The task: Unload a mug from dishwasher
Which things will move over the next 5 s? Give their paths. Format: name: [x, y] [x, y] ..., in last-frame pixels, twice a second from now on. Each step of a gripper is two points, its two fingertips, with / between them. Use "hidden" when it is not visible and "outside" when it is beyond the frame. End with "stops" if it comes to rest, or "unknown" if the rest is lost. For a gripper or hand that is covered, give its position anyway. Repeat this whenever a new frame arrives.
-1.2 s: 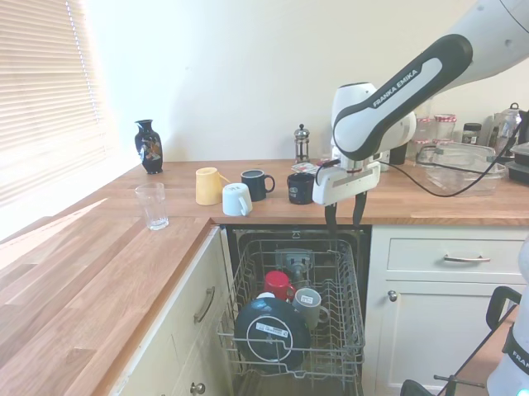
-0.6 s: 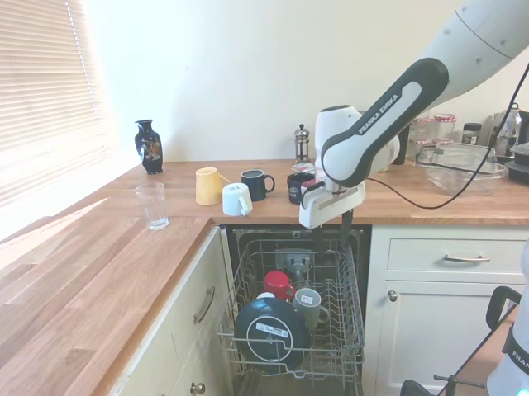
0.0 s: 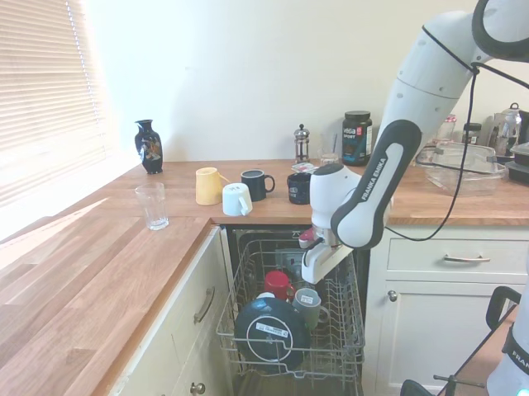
gripper: [340, 283]/[323, 300] [341, 297]/[328, 316] [330, 300]/[317, 320] [320, 306]/[307, 325] [318, 310]/[305, 329] [321, 315]/[308, 333] [319, 315]/[308, 333] [318, 318]/[308, 334] [319, 323]/[315, 329] [317, 325]/[316, 326] [316, 319]/[315, 320]

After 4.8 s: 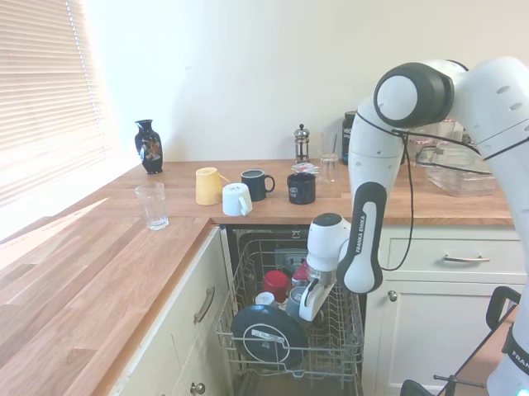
gray mug: [302, 307] [300, 297] [293, 270] [290, 240] [299, 213] [318, 203] [338, 193] [342, 193] stops
gripper: [316, 323]/[315, 324] [317, 306]/[316, 307] [309, 278]/[308, 279] [307, 248]/[306, 249] [313, 222]/[311, 223] [334, 210]/[333, 211] [354, 202]/[353, 202] [351, 208]/[350, 208] [354, 209]/[353, 209] [359, 205]/[351, 207] [366, 186]/[352, 190]

